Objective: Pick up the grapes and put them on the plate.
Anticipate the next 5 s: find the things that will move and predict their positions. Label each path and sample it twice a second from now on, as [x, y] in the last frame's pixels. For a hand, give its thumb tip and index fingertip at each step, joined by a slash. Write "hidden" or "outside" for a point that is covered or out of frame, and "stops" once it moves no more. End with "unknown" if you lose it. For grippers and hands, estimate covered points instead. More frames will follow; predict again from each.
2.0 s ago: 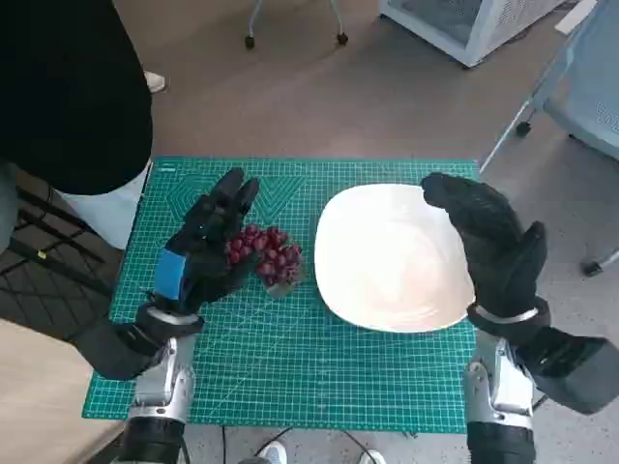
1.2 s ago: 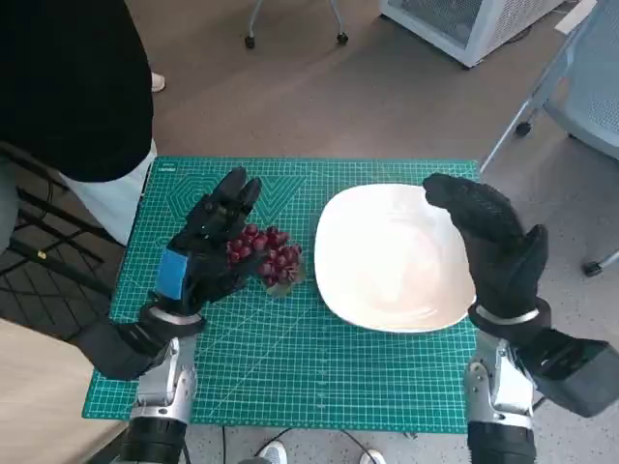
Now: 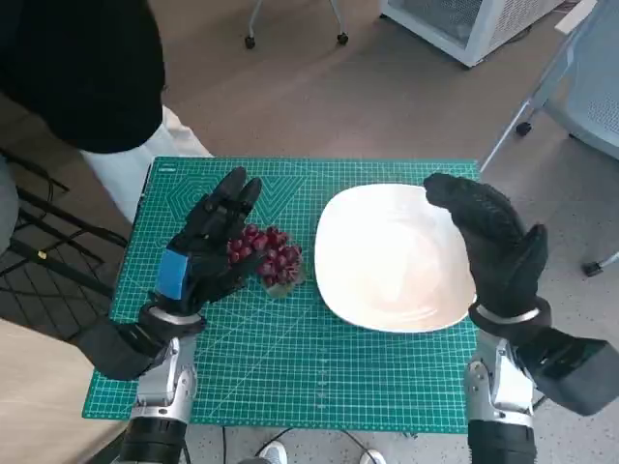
left black-gloved robot hand: [263, 255]/[257, 181] [270, 266]/[259, 178] [247, 285]/[253, 185] [252, 288]/[259, 192] [262, 287]/[267, 195] [268, 285]/[274, 201] [272, 283]/[280, 209] [275, 282]/[285, 214] [277, 280]/[287, 214] [275, 272]/[289, 215] [274, 264]/[288, 219]

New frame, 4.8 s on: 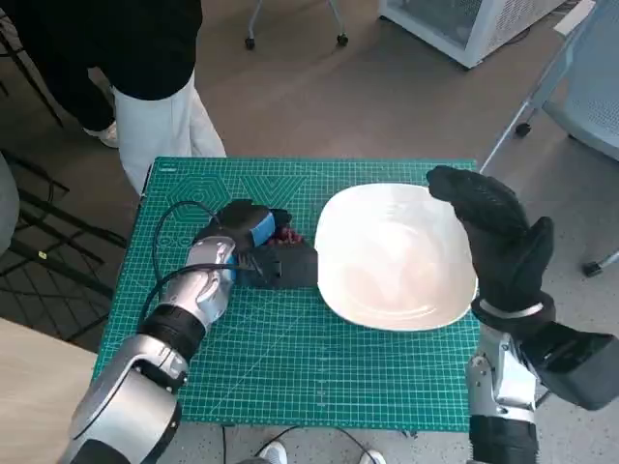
bunch of red grapes: [267, 250] [265, 249] [265, 248] [265, 248] [261, 249] [262, 243] [284, 243] [309, 245] [335, 246] [387, 251] [397, 255]
left black-gloved robot hand: [275, 266]/[289, 218] [274, 263]/[287, 221] [274, 262]/[286, 221] [274, 262]/[286, 221] [271, 263]/[284, 221] [272, 258]/[287, 209] [293, 259]/[311, 203] [319, 261]/[340, 200] [345, 263]/[369, 197] [397, 267]/[425, 206] [408, 270]/[436, 216]
right black-gloved robot hand: [546, 220]/[430, 174] [547, 220]/[431, 174] [547, 219]/[431, 174] [546, 219]/[430, 174] [546, 220]/[430, 175] [548, 220]/[431, 175] [553, 221]/[435, 174] [558, 221]/[440, 173] [563, 221]/[445, 172] [588, 229]/[465, 175] [605, 240]/[479, 180]

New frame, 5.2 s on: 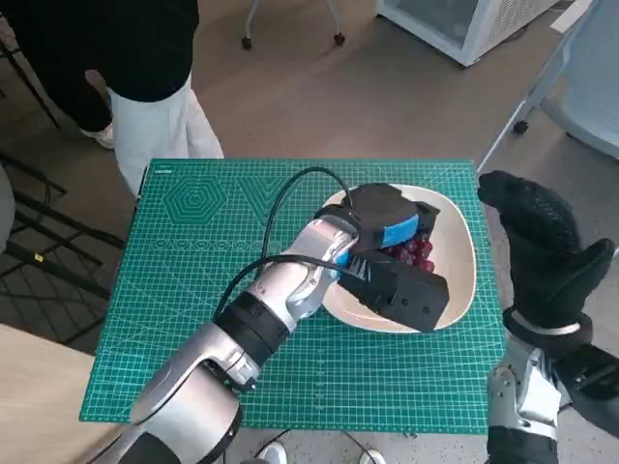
bunch of red grapes: [395, 256] [395, 257] [395, 265] [397, 271] stops
left black-gloved robot hand: [406, 271]/[433, 218] [406, 271]/[431, 223] [414, 276]/[437, 221] [408, 261]/[423, 187] [368, 217]/[367, 136] [306, 212]/[300, 137] [267, 223]/[266, 148] [263, 232]/[257, 156] [262, 236]/[252, 161] [262, 241]/[253, 168] [264, 246]/[255, 174]
right black-gloved robot hand: [609, 243]/[482, 181] [605, 241]/[480, 180] [602, 242]/[478, 180] [599, 241]/[476, 180] [596, 241]/[473, 179] [583, 235]/[462, 175] [572, 229]/[452, 173] [568, 223]/[448, 170] [567, 221]/[447, 169] [564, 221]/[445, 170] [560, 222]/[443, 172]

